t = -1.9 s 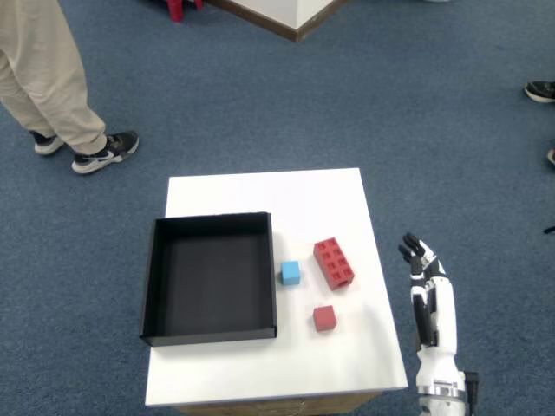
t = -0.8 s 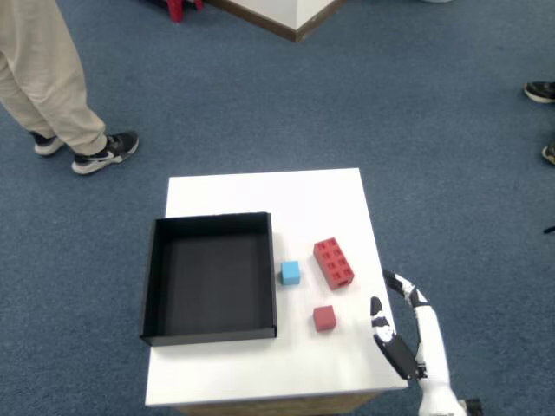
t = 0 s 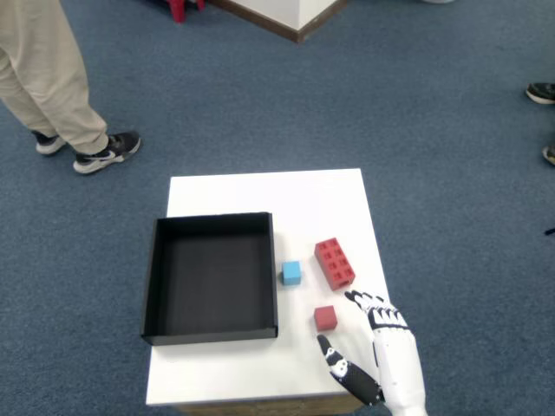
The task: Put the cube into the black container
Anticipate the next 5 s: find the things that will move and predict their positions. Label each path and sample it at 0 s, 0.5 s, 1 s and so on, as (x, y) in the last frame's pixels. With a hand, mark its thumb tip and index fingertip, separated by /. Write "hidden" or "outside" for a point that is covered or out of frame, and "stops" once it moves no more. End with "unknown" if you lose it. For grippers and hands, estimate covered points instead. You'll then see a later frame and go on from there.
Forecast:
white robot hand: (320, 336)/(346, 294) (314, 340)/(344, 291) (312, 340)/(343, 294) (312, 344)/(340, 305) (307, 347)/(334, 310) (302, 343)/(330, 309) (302, 330)/(332, 295) (304, 322)/(336, 286) (307, 325)/(338, 289) (311, 321)/(337, 290) (309, 322)/(333, 291)

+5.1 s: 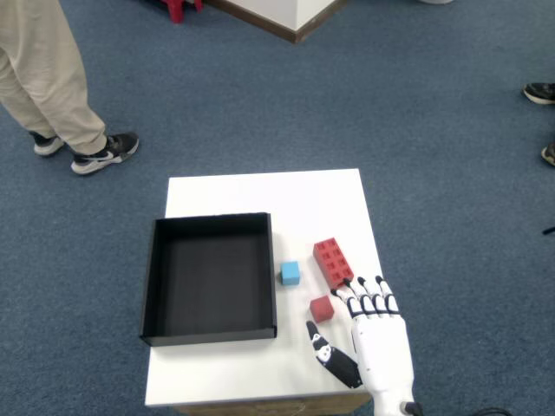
white robot hand: (309, 322)/(332, 291) (312, 328)/(334, 299) (316, 330)/(340, 301) (312, 328)/(337, 298) (306, 325)/(331, 294) (301, 322)/(326, 290) (304, 322)/(327, 292) stops

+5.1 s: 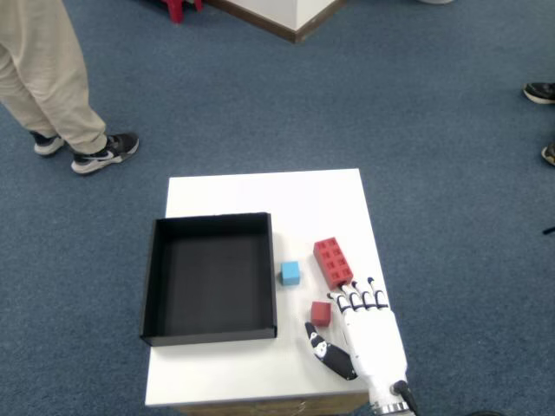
white robot hand: (308, 323)/(329, 296) (310, 327)/(331, 300) (320, 330)/(332, 311) (324, 330)/(332, 312) (318, 334)/(332, 311) (314, 336)/(331, 310) (312, 336)/(331, 307) (308, 330)/(328, 299) (306, 321)/(326, 290) (307, 324)/(325, 297) (308, 330)/(325, 310)

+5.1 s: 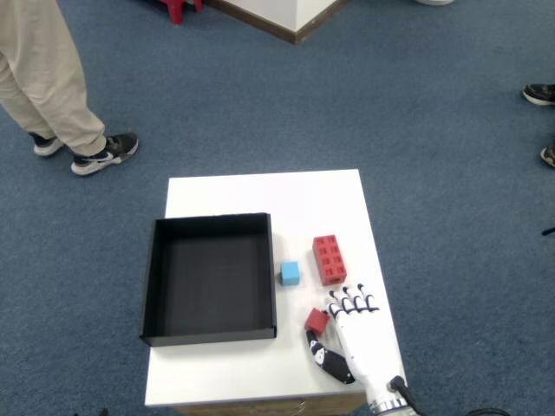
red cube: (317, 322) (316, 325) (314, 326) (310, 318) (296, 289) (276, 266) (258, 262) (233, 266) (209, 270) (207, 272) (212, 275)
white robot hand: (309, 331)/(324, 312) (306, 335)/(323, 315) (304, 335)/(321, 316) (306, 329)/(314, 306) (297, 305)/(296, 278) (279, 286)/(277, 257) (262, 283)/(256, 253) (240, 285)/(230, 256) (218, 286)/(203, 259) (211, 287)/(204, 260) (209, 288)/(212, 260)

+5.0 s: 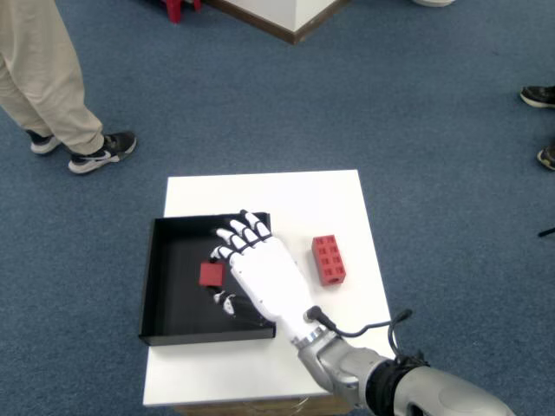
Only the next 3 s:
red cube: (212, 275) (181, 317) stops
white robot hand: (209, 288)/(212, 260) (199, 288)/(204, 248) (201, 284)/(213, 237) (253, 282)/(275, 228) (344, 286)/(362, 239) (384, 284)/(390, 246) (424, 282)/(418, 253)

